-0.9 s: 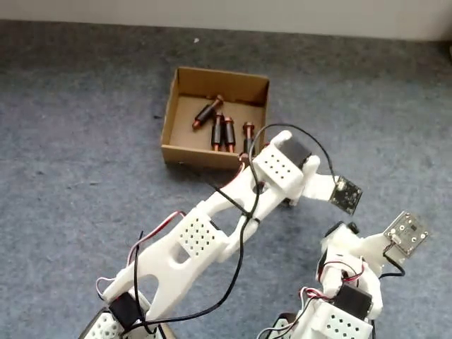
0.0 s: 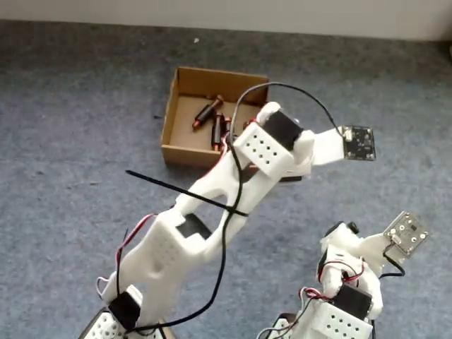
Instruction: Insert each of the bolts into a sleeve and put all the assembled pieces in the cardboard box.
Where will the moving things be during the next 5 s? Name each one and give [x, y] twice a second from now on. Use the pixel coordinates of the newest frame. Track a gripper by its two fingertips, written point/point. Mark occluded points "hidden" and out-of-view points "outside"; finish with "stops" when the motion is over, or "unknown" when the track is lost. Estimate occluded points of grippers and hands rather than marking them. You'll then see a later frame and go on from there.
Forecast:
copper bolt: hidden hidden hidden hidden hidden [172, 165] [187, 170] [190, 174] [188, 178] [194, 189] [206, 190]
black sleeve: [352, 228] [354, 225] [349, 210] [300, 194] [256, 197] [212, 199] [200, 205] [199, 206] [199, 206] [199, 207] [209, 203]
left gripper: [267, 165]/[267, 174] [230, 155]/[232, 165] [191, 171]/[197, 180] [171, 183]/[181, 189] [166, 171]/[178, 173] [161, 160]/[175, 158] [173, 160]/[190, 159] [176, 163]/[193, 162] [174, 168]/[191, 166] [180, 177]/[197, 179] [163, 182]/[184, 183]
right gripper: [342, 222]/[351, 232] [343, 220]/[353, 229] [339, 205]/[350, 213] [290, 191]/[304, 194] [245, 196]/[261, 192] [201, 201]/[218, 191] [190, 208]/[205, 194] [189, 210]/[204, 195] [189, 210]/[204, 195] [189, 210]/[203, 195] [199, 203]/[214, 191]

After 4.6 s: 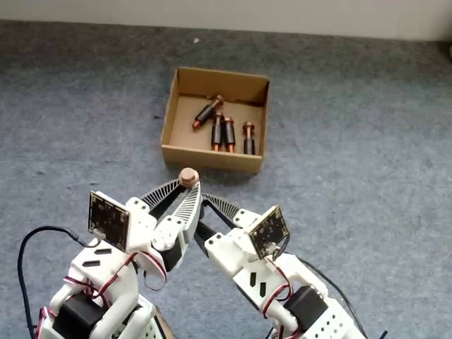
copper bolt: [195, 191] [209, 190] [222, 189] [236, 188] [258, 182] [255, 141] [237, 118] [235, 131] stops
black sleeve: [199, 208] [211, 202] [224, 196] [236, 191] [258, 184] [255, 144] [237, 120] [235, 133] stops
left gripper: [182, 179]/[198, 182] [158, 182]/[181, 183] [134, 185]/[163, 185] [110, 188]/[145, 187] [112, 204]/[124, 209] [112, 204]/[124, 209] [112, 204]/[124, 209] [112, 204]/[124, 209] [112, 204]/[124, 209] [115, 228]/[124, 230] [115, 235]/[124, 237]
right gripper: [189, 210]/[203, 195] [201, 202]/[216, 190] [213, 193]/[230, 185] [225, 185]/[244, 180] [248, 178]/[268, 177] [244, 135]/[263, 137] [229, 113]/[246, 111] [239, 113]/[261, 114] [250, 136]/[280, 134] [261, 176]/[291, 172] [274, 196]/[284, 194]

